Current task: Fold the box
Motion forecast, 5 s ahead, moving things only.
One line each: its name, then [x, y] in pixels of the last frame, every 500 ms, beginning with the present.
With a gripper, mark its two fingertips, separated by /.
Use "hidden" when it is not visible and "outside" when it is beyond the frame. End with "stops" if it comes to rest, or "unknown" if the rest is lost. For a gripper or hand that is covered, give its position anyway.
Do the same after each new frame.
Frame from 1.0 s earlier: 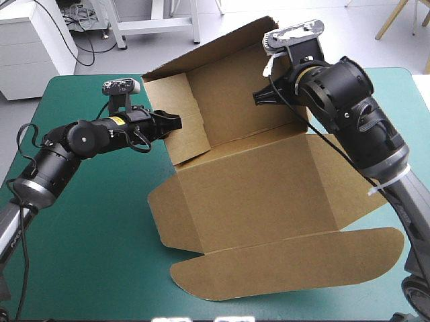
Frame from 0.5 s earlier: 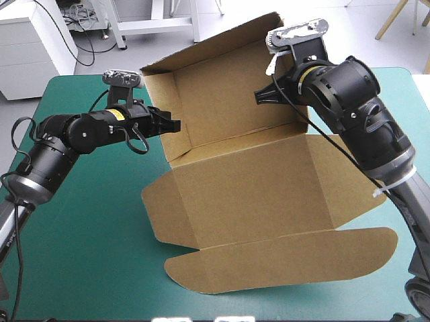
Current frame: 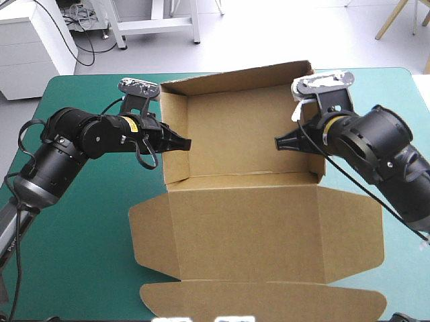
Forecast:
brown cardboard box: [251, 201] [249, 220] [250, 226] [248, 227] [245, 229] stops
left gripper: [176, 145]/[167, 145] [180, 163]/[171, 162] [189, 172]/[180, 171] [190, 174]/[179, 172] [191, 175]/[178, 173] [188, 154]/[170, 152] [177, 122]/[153, 122] [136, 150]/[125, 167] [95, 178]/[96, 212] [69, 198]/[79, 243] [72, 202]/[82, 246]
right gripper: [306, 146]/[314, 146] [306, 168]/[315, 168] [303, 172]/[312, 171] [297, 174]/[310, 173] [290, 176]/[309, 174] [293, 168]/[318, 165] [303, 154]/[332, 151] [295, 163]/[325, 159] [288, 171]/[318, 168] [285, 177]/[310, 175] [291, 180]/[301, 179]

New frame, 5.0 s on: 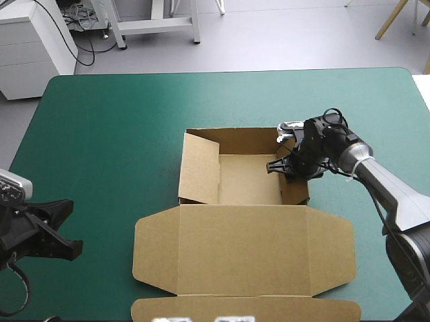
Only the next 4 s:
brown cardboard box: [244, 231] [268, 220] [346, 187] [380, 184] [386, 186] stops
left gripper: [73, 202]/[82, 246] [73, 202]/[82, 246] [65, 198]/[78, 241] [60, 196]/[75, 239] [61, 196]/[76, 239] [54, 199]/[68, 246] [50, 214]/[63, 265] [59, 238]/[72, 294] [67, 245]/[80, 303]
right gripper: [291, 180]/[300, 179] [309, 160]/[318, 159] [403, 133]/[408, 133] outside outside outside [381, 146]/[421, 142] [364, 202]/[408, 202] [359, 225]/[403, 237]

